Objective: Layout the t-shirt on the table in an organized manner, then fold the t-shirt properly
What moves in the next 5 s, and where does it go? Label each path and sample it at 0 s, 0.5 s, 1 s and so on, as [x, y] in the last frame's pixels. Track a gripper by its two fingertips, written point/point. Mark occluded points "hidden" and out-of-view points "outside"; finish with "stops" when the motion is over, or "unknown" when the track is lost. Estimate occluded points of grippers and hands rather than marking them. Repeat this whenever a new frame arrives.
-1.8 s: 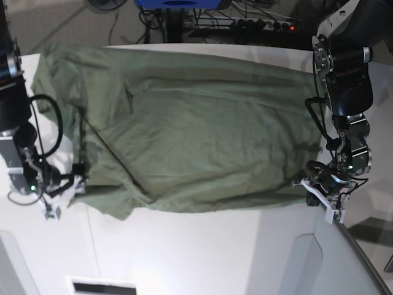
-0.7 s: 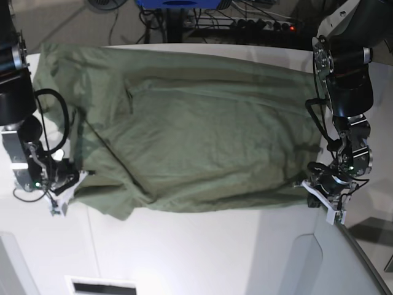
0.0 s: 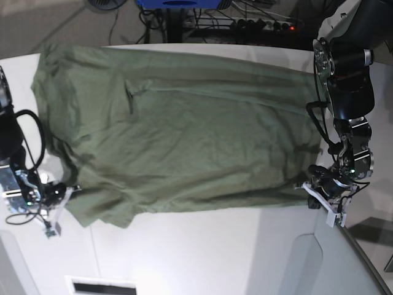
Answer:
green t-shirt: [178, 131] [171, 132] [171, 130] [171, 130] [171, 130] [170, 129] [169, 122] [170, 118] [171, 116] stops
robot's left gripper: [314, 206]/[313, 206] [315, 206]/[314, 206] [315, 203]/[314, 203] [315, 205]/[314, 205] [316, 214]/[315, 214] [317, 205]/[316, 205] [321, 191]/[320, 191] [319, 181]/[318, 181] [319, 173]/[318, 173] [321, 180]/[320, 180] [318, 169]/[317, 169]
robot's right gripper: [63, 202]/[63, 202] [48, 206]/[47, 206] [56, 192]/[56, 192] [51, 203]/[51, 203] [47, 203]/[46, 203] [58, 196]/[58, 196] [47, 174]/[47, 174] [44, 160]/[43, 160] [50, 146]/[50, 146] [51, 145]/[51, 145] [52, 133]/[51, 133]

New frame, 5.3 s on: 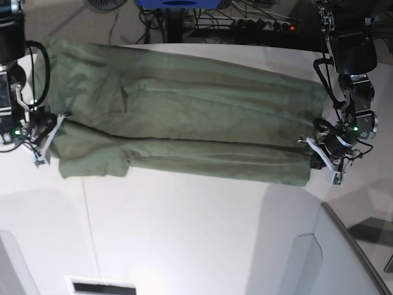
robot's left gripper: [316, 167]/[315, 167] [330, 180]/[313, 176] [366, 148]/[341, 150] [373, 130]/[353, 133] [370, 126]/[351, 130] [370, 128]/[351, 132] [370, 128]/[351, 132] [360, 135]/[340, 137] [342, 138]/[342, 138] [314, 173]/[314, 173] [337, 141]/[337, 141]
robot's right gripper: [53, 126]/[53, 126] [57, 141]/[42, 145] [65, 172]/[51, 175] [77, 174]/[63, 176] [70, 174]/[69, 174] [83, 146]/[83, 147] [87, 104]/[86, 104] [104, 93]/[87, 98] [53, 138]/[53, 138] [71, 123]/[71, 123] [139, 127]/[139, 127]

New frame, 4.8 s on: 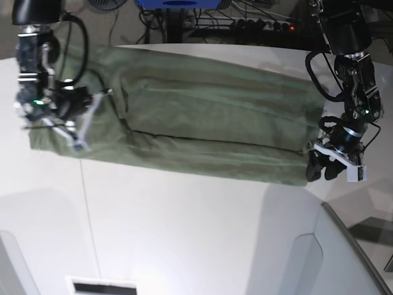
robot's left gripper: [327, 177]/[312, 178] [367, 104]/[367, 104] [343, 162]/[343, 162] [311, 183]/[310, 183] [331, 182]/[331, 182] [312, 172]/[312, 172] [305, 176]/[305, 176] [299, 163]/[299, 163] [305, 156]/[305, 156] [303, 147]/[303, 147] [311, 162]/[311, 162]
robot's right gripper: [100, 113]/[100, 113] [211, 144]/[211, 144] [191, 147]/[191, 147] [156, 125]/[156, 125] [153, 121]/[153, 121] [157, 118]/[157, 118] [152, 119]/[152, 119] [141, 123]/[141, 123] stops

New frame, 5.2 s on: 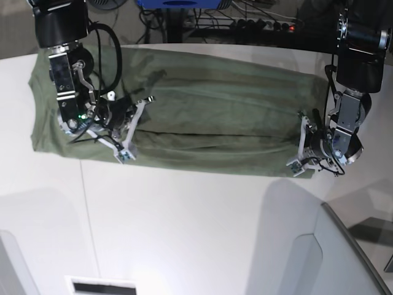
green t-shirt: [175, 110] [175, 110] [175, 110] [175, 110] [175, 110] [175, 110] [174, 110] [174, 110] [173, 110] [184, 111] [195, 113]
robot's left gripper: [303, 148]/[303, 148] [309, 131]/[309, 131] [321, 142]/[321, 142] [344, 125]/[315, 118] [325, 118]/[300, 122] [325, 124]/[306, 136] [320, 132]/[302, 142] [318, 128]/[302, 134] [293, 134]/[293, 134] [320, 131]/[320, 131] [326, 140]/[325, 140]
robot's right gripper: [143, 121]/[143, 121] [142, 119]/[142, 119] [143, 119]/[143, 119] [141, 115]/[140, 115] [132, 110]/[132, 110] [131, 107]/[131, 107] [130, 107]/[130, 107] [130, 108]/[130, 108] [131, 109]/[131, 109] [131, 109]/[131, 109] [160, 113]/[160, 113]

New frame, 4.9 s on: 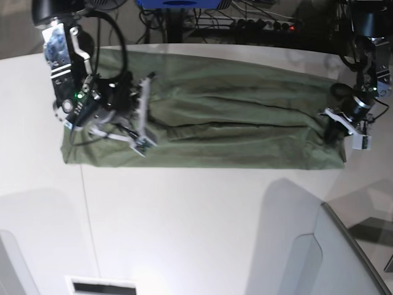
green t-shirt: [197, 113] [181, 113] [170, 111] [166, 110] stops
robot's left gripper: [330, 141]/[329, 141] [312, 156]/[311, 156] [223, 144]/[222, 143] [213, 129]/[212, 128] [199, 123]/[199, 122] [180, 140]/[164, 112] [256, 156]/[256, 156] [248, 129]/[248, 129] [229, 101]/[229, 100] [259, 129]/[258, 129] [250, 127]/[249, 126]
robot's right gripper: [153, 111]/[153, 111] [109, 125]/[108, 125] [102, 123]/[101, 123] [104, 116]/[104, 116] stops

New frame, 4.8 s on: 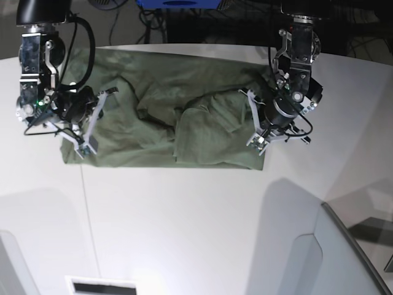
robot's left gripper: [260, 133]/[260, 133] [245, 108]/[245, 108] [207, 79]/[207, 79] [235, 101]/[235, 101] [323, 87]/[322, 87] [333, 72]/[333, 72] [330, 65]/[330, 65] [331, 66]/[330, 66] [328, 65]/[328, 65] [311, 77]/[310, 77] [266, 97]/[266, 97]
robot's right gripper: [106, 116]/[106, 116] [106, 109]/[106, 109] [106, 112]/[106, 112] [107, 115]/[107, 115] [177, 154]/[157, 163] [199, 156]/[180, 160] [193, 147]/[188, 148] [191, 160]/[190, 160] [180, 156]/[175, 156] [207, 152]/[198, 157] [217, 139]/[217, 139]

